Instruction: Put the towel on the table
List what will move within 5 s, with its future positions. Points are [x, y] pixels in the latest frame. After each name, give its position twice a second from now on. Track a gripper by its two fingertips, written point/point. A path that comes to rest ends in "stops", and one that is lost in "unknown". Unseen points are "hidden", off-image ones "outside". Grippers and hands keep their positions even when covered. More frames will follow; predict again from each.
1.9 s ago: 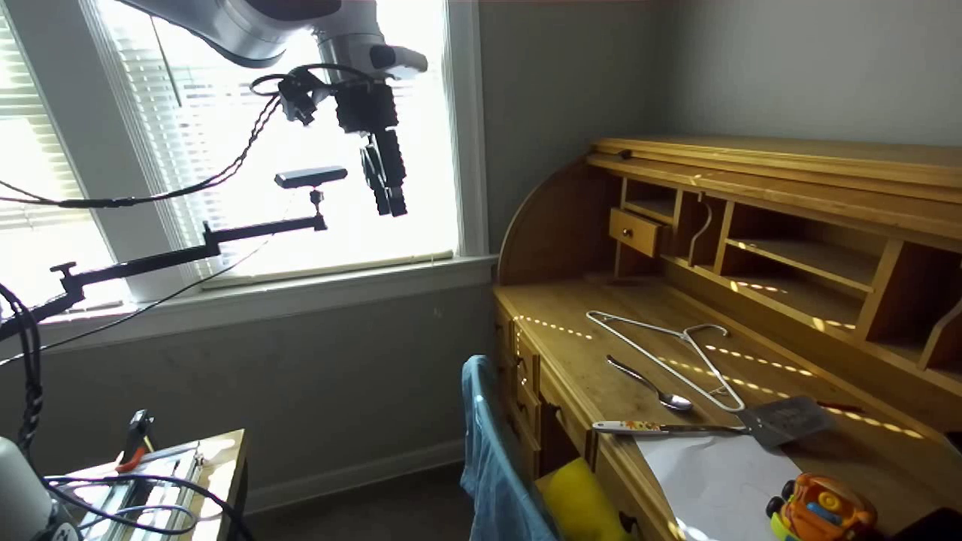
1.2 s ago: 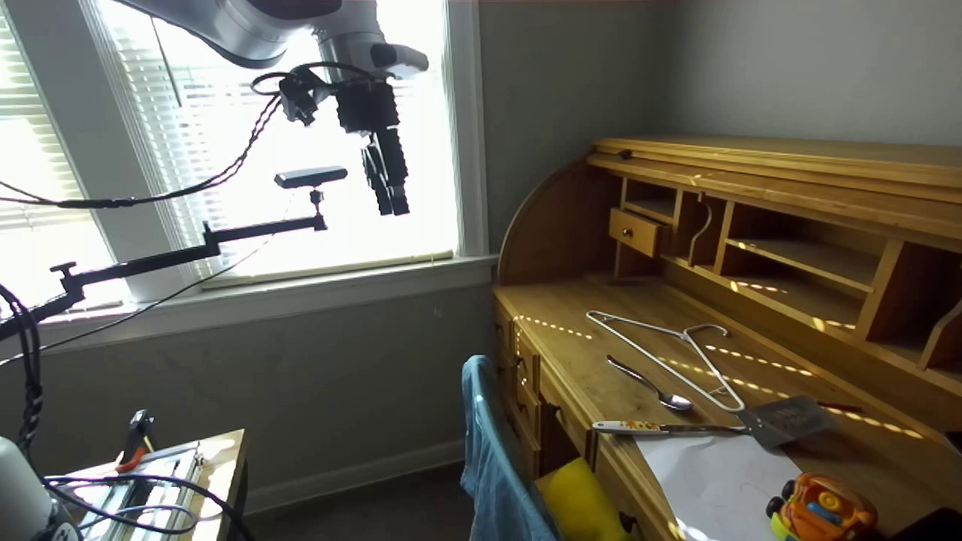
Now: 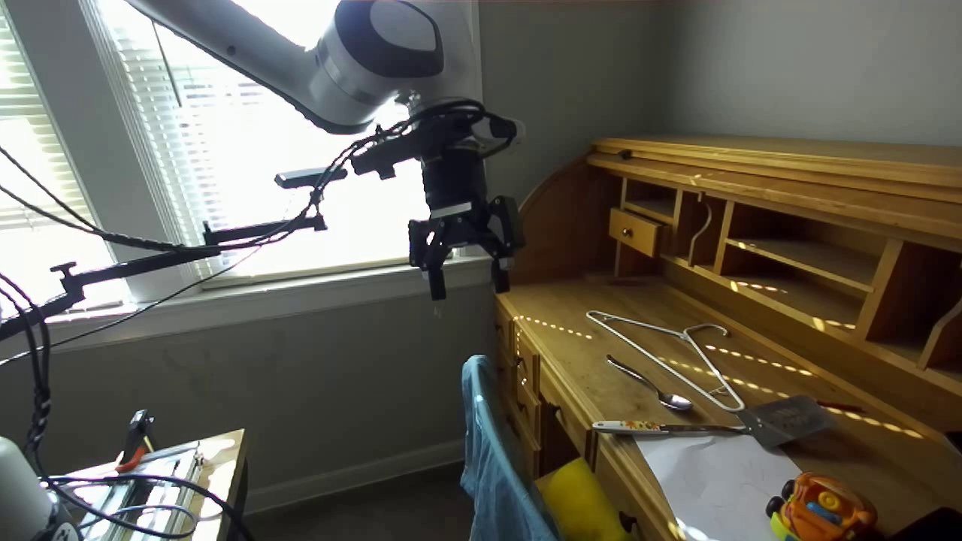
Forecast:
gripper: [505, 291]/[446, 299] [518, 342]/[453, 351] [524, 388]/[457, 396] [527, 414]/[461, 423] [532, 414]/[468, 424] [518, 426]/[462, 429] [515, 450]/[459, 450] [507, 451]/[478, 451] [505, 447]/[492, 448] [494, 421]/[494, 421] [492, 397]/[492, 398]

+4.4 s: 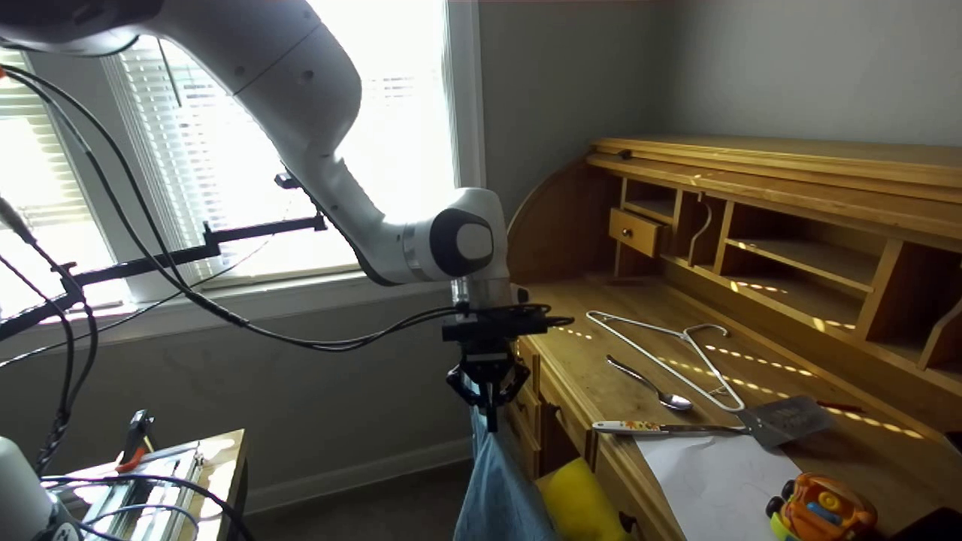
blue towel: [502, 482] [501, 477] [513, 465] [525, 452] [523, 439] [528, 404] [540, 358] [554, 314] [568, 270] [622, 260] [635, 292]
gripper: [498, 430]/[494, 431] [491, 400]/[491, 400] [502, 387]/[502, 387] [510, 323]/[509, 323] [495, 290]/[495, 290] [503, 262]/[502, 262] [527, 141]/[526, 141] [555, 93]/[555, 93] [568, 105]/[568, 105] [617, 131]/[617, 131] [630, 179]/[630, 179]

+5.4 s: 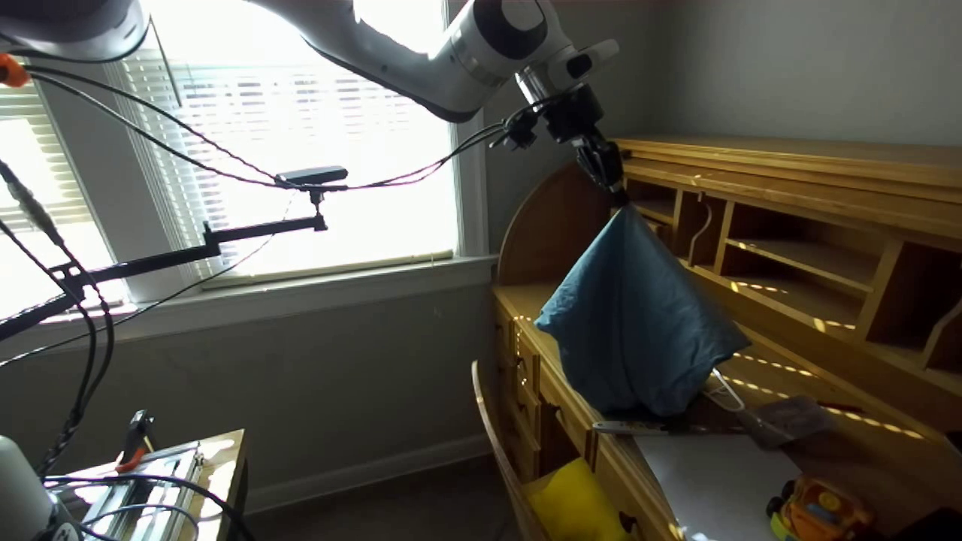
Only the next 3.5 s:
blue towel: [637, 326] [634, 344] [633, 357] [638, 367] [641, 383] [640, 393] stops
gripper: [627, 202]/[627, 202] [627, 220]/[627, 220] [628, 252]/[628, 252] [635, 252]/[635, 252] [656, 310]/[656, 310] [664, 337]/[656, 335] [642, 283]/[623, 282] [572, 235]/[557, 240]

